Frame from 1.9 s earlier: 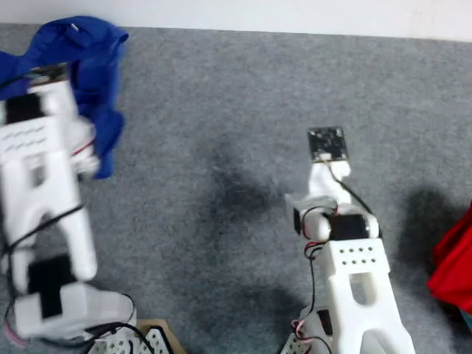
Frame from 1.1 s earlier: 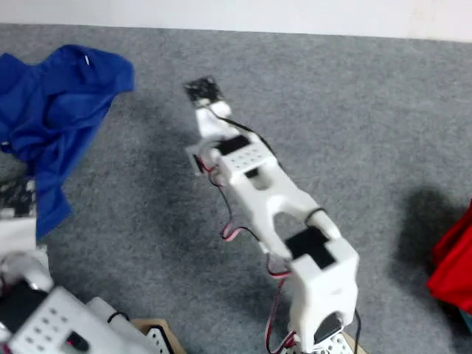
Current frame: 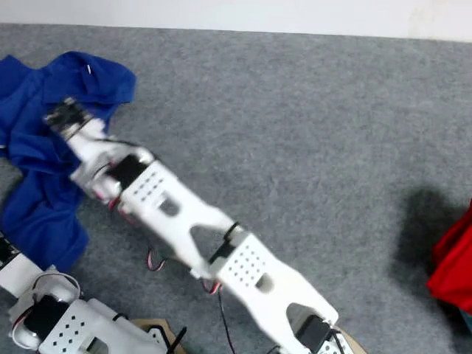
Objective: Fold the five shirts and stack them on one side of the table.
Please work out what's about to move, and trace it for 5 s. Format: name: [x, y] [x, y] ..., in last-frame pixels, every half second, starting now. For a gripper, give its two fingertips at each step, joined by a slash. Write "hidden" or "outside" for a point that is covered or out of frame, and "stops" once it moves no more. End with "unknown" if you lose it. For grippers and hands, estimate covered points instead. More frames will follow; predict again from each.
blue T-shirt with white logo: [53, 148] [53, 148] [53, 148] [74, 140] [107, 133] [142, 136] [148, 136] stops
left gripper: [32, 288]/[47, 274] [32, 288]/[47, 274] [32, 288]/[47, 274] [34, 279]/[49, 264] [39, 266]/[54, 251] [60, 247]/[78, 233] [86, 222]/[107, 211] [113, 209]/[135, 202] [151, 214]/[173, 213] [178, 213]/[198, 215] [191, 211]/[202, 212]
right gripper: [80, 167]/[94, 153] [59, 186]/[78, 160] [64, 188]/[74, 167] [122, 159]/[126, 153] [195, 131]/[199, 126] [243, 134]/[248, 129] [265, 124]/[281, 113] [288, 117]/[320, 99] [306, 136]/[336, 123] [311, 152]/[339, 142] [314, 157]/[335, 150]

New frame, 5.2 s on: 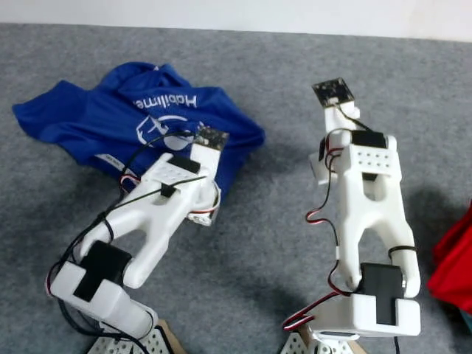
blue T-shirt with white logo: [150, 136] [150, 134] [135, 133] [117, 139] [111, 140] [109, 141] [110, 141] [111, 141] [127, 128] [170, 124] [179, 147]
left gripper: [195, 210]/[201, 211] [196, 209]/[202, 209] [113, 201]/[118, 200] [37, 217]/[41, 213] [25, 221]/[29, 216] [25, 221]/[29, 217] [28, 222]/[32, 218] [29, 222]/[32, 218] [27, 179]/[30, 175] [11, 131]/[15, 125] [0, 124]/[0, 118]
right gripper: [317, 157]/[333, 152] [318, 159]/[331, 154] [294, 160]/[307, 155] [239, 157]/[257, 149] [188, 169]/[212, 154] [172, 172]/[192, 158] [168, 172]/[174, 167] [181, 153]/[187, 148] [260, 105]/[266, 102] [304, 90]/[311, 86] [319, 120]/[329, 114]

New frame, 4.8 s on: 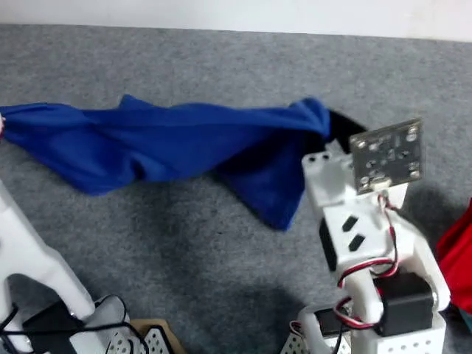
blue T-shirt with white logo: [181, 149] [177, 143] [181, 184] [173, 182] [165, 179] [162, 176] [166, 173] [173, 140] [174, 118] [172, 116] [170, 114]
left gripper: [0, 124]/[0, 118] outside outside outside outside [10, 74]/[12, 68] [35, 68]/[40, 63] [58, 35]/[63, 30] [70, 23]/[76, 19] [77, 34]/[83, 30] [84, 46]/[89, 41]
right gripper: [317, 118]/[326, 113] [323, 122]/[333, 117] [336, 125]/[347, 118] [316, 129]/[327, 122] [296, 132]/[306, 125] [287, 132]/[296, 127] [287, 110]/[295, 106] [287, 61]/[295, 58] [287, 45]/[295, 42] [286, 57]/[293, 54] [285, 70]/[292, 67]

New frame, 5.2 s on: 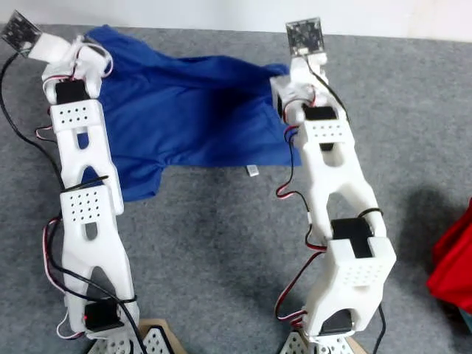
blue T-shirt with white logo: [170, 113] [171, 118] [171, 125] [173, 129] [173, 131] stops
left gripper: [87, 50]/[92, 46] [94, 89]/[100, 86] [98, 139]/[103, 137] [99, 189]/[105, 188] [95, 190]/[116, 181] [73, 199]/[133, 133] [79, 197]/[135, 149] [84, 188]/[115, 165] [88, 179]/[94, 177] [86, 184]/[92, 181] [84, 197]/[90, 194]
right gripper: [284, 74]/[291, 72] [283, 100]/[289, 97] [285, 114]/[292, 111] [285, 128]/[291, 125] [283, 132]/[290, 129] [281, 133]/[290, 131] [278, 138]/[296, 133] [277, 139]/[297, 133] stops

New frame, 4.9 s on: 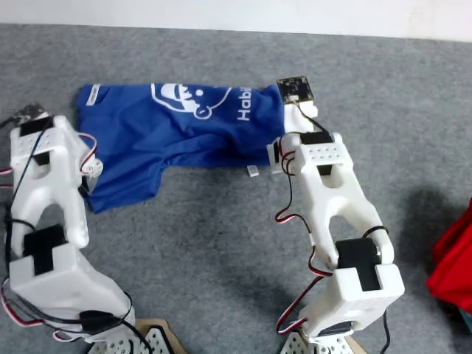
left gripper: [86, 196]/[91, 193] [80, 199]/[86, 196] [74, 201]/[79, 198] [79, 204]/[96, 184] [83, 206]/[113, 170] [59, 203]/[86, 174] [56, 202]/[82, 177] [86, 206]/[115, 178] [103, 203]/[129, 180] [103, 190]/[112, 182] [94, 168]/[99, 163]
right gripper: [276, 142]/[297, 136] [276, 142]/[297, 136] [298, 132]/[307, 129] [291, 139]/[299, 136] [284, 145]/[291, 142] [284, 148]/[291, 145] [284, 149]/[291, 146] [284, 151]/[290, 148] [283, 151]/[290, 148] [283, 151]/[290, 148] [281, 155]/[289, 152]

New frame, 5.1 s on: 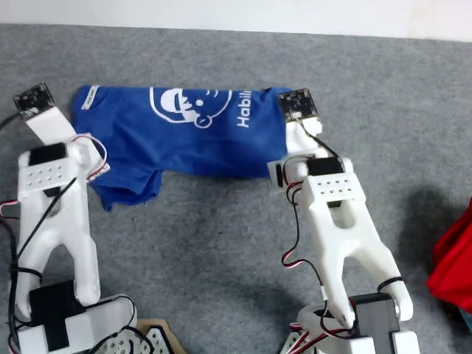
left gripper: [91, 163]/[97, 159] [89, 133]/[94, 128] [101, 119]/[106, 114] [93, 133]/[128, 111] [77, 144]/[83, 139] [79, 172]/[85, 169] [86, 165]/[92, 162] [93, 158]/[99, 155] [100, 151]/[106, 148] [99, 127]/[105, 124] [105, 120]/[111, 117]
right gripper: [280, 156]/[289, 153] [274, 163]/[287, 159] [268, 171]/[282, 166] [268, 171]/[282, 166] [267, 174]/[280, 169] stops

